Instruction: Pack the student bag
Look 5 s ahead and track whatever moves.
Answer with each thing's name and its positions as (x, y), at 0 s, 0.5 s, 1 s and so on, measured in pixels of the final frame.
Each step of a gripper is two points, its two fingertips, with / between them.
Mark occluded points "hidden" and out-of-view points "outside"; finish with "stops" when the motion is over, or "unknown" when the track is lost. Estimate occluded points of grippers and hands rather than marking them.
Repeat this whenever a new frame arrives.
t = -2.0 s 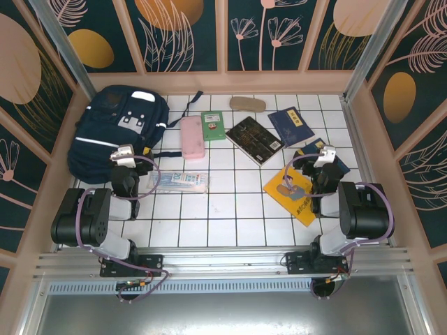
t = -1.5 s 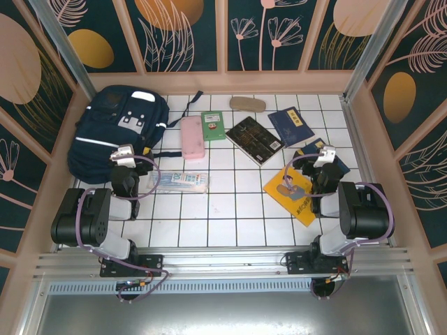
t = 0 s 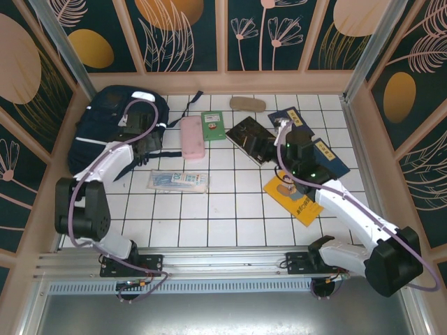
navy blue backpack: (119, 133) (119, 132) (123, 132) (145, 138) (178, 141) (178, 141) (178, 141) (178, 141) (178, 137) stops
pink pencil case: (192, 137) (192, 137) (193, 137) (199, 137) (234, 129) (234, 129) (234, 129) (234, 129) (234, 128) (237, 123) (237, 122)
small green notebook: (213, 126) (213, 126) (214, 125) (218, 124) (242, 111) (242, 111) (242, 111) (242, 111) (243, 110) (245, 106) (246, 105)
brown glasses case: (248, 104) (248, 104) (248, 104) (248, 104) (255, 101) (255, 101) (255, 101) (255, 101) (256, 100) (259, 99) (260, 98)
black book: (255, 141) (255, 141) (256, 141) (258, 141) (275, 137) stops
dark blue book with yellow label: (291, 127) (291, 127) (291, 127) (291, 127) (309, 121) stops
clear pack of blue pens: (178, 181) (178, 181) (181, 183) (198, 193) (219, 211) stops
left gripper: (140, 138)/(161, 144) (146, 140)/(157, 152) (155, 143)/(160, 149) (184, 142)/(187, 147) (225, 128)/(219, 144) (159, 119)/(172, 133) (117, 134)/(132, 147) (116, 158)/(130, 165) (116, 158)/(130, 165) (121, 154)/(135, 161) (126, 142)/(138, 151)
right gripper: (245, 144)/(250, 136) (241, 165)/(243, 154) (240, 169)/(243, 158) (242, 171)/(244, 160) (241, 170)/(243, 159) (218, 174)/(219, 163) (171, 176)/(170, 165) (161, 167)/(162, 158) (163, 164)/(165, 158) (171, 147)/(169, 140) (167, 145)/(166, 136)

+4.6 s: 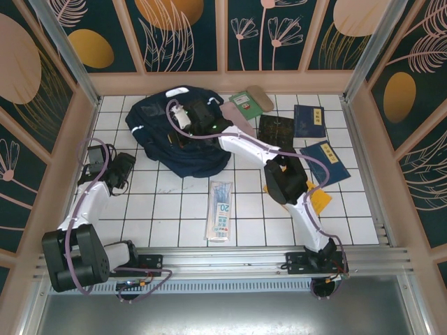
navy blue backpack: (179, 131) (179, 136) (179, 138) (178, 139) (173, 142) (168, 147) (168, 147) (167, 147) (163, 144) (165, 143) (168, 142)
left gripper: (122, 153)/(135, 160) (127, 139)/(139, 149) (172, 133)/(187, 135) (202, 132)/(218, 129) (194, 140)/(207, 137) (190, 150)/(203, 147) (196, 155)/(210, 154) (191, 160)/(205, 160) (177, 159)/(190, 158) (177, 150)/(184, 151) (177, 143)/(180, 146)
right gripper: (172, 143)/(170, 137) (166, 145)/(165, 136) (205, 139)/(205, 130) (228, 141)/(230, 134) (222, 152)/(223, 148) (226, 153)/(228, 148) (230, 154)/(232, 148) (228, 158)/(230, 152) (224, 160)/(226, 153) (217, 164)/(222, 151) (210, 166)/(219, 151)

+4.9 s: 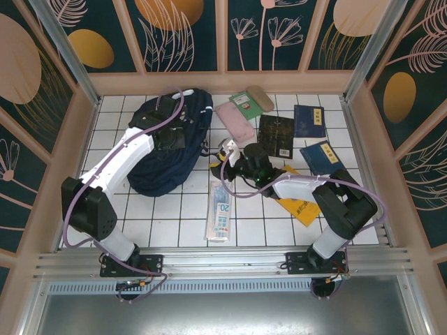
navy blue backpack: (168, 142) (171, 145) (173, 149) (175, 151) (175, 151) (178, 149) (179, 148) (179, 142) stops
left gripper: (177, 142)/(180, 145) (177, 147)/(180, 150) (177, 151)/(180, 154) (178, 153)/(180, 156) (179, 153)/(181, 156) (185, 149)/(187, 152) (188, 146)/(190, 149) (189, 136)/(191, 140) (193, 116)/(198, 125) (197, 124)/(198, 138) (202, 149)/(198, 163)
right gripper: (211, 166)/(219, 150) (209, 168)/(216, 153) (206, 169)/(212, 156) (206, 168)/(210, 159) (208, 167)/(211, 161) (203, 177)/(205, 172) (192, 186)/(194, 182) (189, 187)/(192, 181) (199, 181)/(204, 172) (210, 180)/(217, 168) (217, 181)/(223, 169)

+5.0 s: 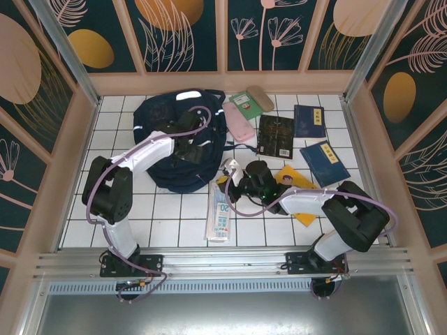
navy blue backpack: (181, 140) (179, 134) (174, 129) (177, 138) (175, 157) (176, 165) (177, 165) (177, 165) (177, 166) (175, 170) (172, 171)
left gripper: (202, 149)/(198, 163) (212, 149)/(203, 163) (198, 139)/(194, 153) (204, 141)/(201, 156) (213, 135)/(212, 149) (211, 139)/(211, 152) (205, 146)/(205, 160) (202, 151)/(204, 163) (200, 152)/(202, 163) (190, 150)/(192, 159) (183, 148)/(185, 156)
right gripper: (217, 181)/(223, 169) (219, 180)/(226, 166) (224, 169)/(233, 154) (225, 155)/(225, 143) (222, 147)/(222, 136) (225, 155)/(225, 146) (227, 165)/(227, 158) (227, 165)/(227, 158) (229, 161)/(229, 153) (231, 163)/(236, 153) (229, 173)/(235, 162)

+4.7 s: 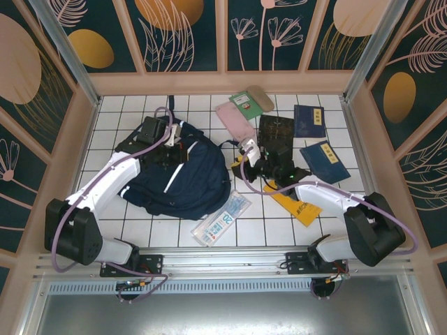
navy blue backpack: (173, 172) (171, 171) (169, 170) (168, 169) (166, 165) (165, 156) (165, 151) (166, 150) (164, 153) (162, 163) (161, 177)
left gripper: (184, 149)/(186, 158) (182, 147)/(183, 156) (180, 147)/(182, 154) (180, 144)/(182, 151) (180, 137)/(182, 144) (182, 135)/(185, 141) (183, 135)/(186, 140) (183, 135)/(185, 140) (180, 136)/(183, 142) (178, 137)/(181, 143) (177, 139)/(180, 144)
right gripper: (232, 165)/(240, 154) (227, 178)/(232, 166) (222, 184)/(225, 175) (219, 182)/(221, 177) (216, 181)/(218, 178) (202, 186)/(204, 181) (195, 188)/(193, 181) (190, 189)/(187, 182) (206, 179)/(202, 172) (218, 172)/(215, 167) (220, 175)/(217, 171)

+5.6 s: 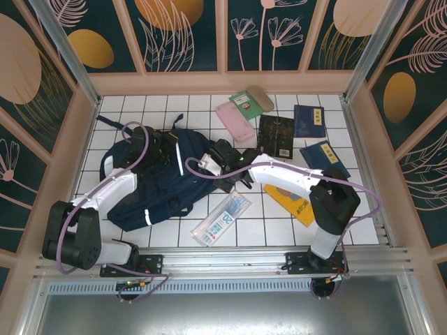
navy blue backpack: (158, 177) (153, 174) (155, 173) (162, 173) (163, 174) (164, 174) (161, 172) (160, 169) (159, 165) (159, 163) (160, 161)
left gripper: (173, 137)/(177, 141) (170, 138)/(174, 141) (173, 136)/(176, 140) (185, 135)/(184, 146) (193, 142)/(186, 160) (192, 150)/(189, 161) (187, 148)/(189, 153) (183, 144)/(185, 149) (179, 140)/(182, 144) (177, 137)/(180, 141) (177, 134)/(180, 138)
right gripper: (217, 185)/(214, 181) (203, 196)/(201, 192) (203, 197)/(201, 193) (214, 187)/(212, 184) (214, 186)/(212, 183) (214, 187)/(212, 184) (208, 194)/(206, 190) (195, 199)/(193, 196) (181, 205)/(179, 202) (168, 208)/(166, 205) (155, 209)/(153, 206)

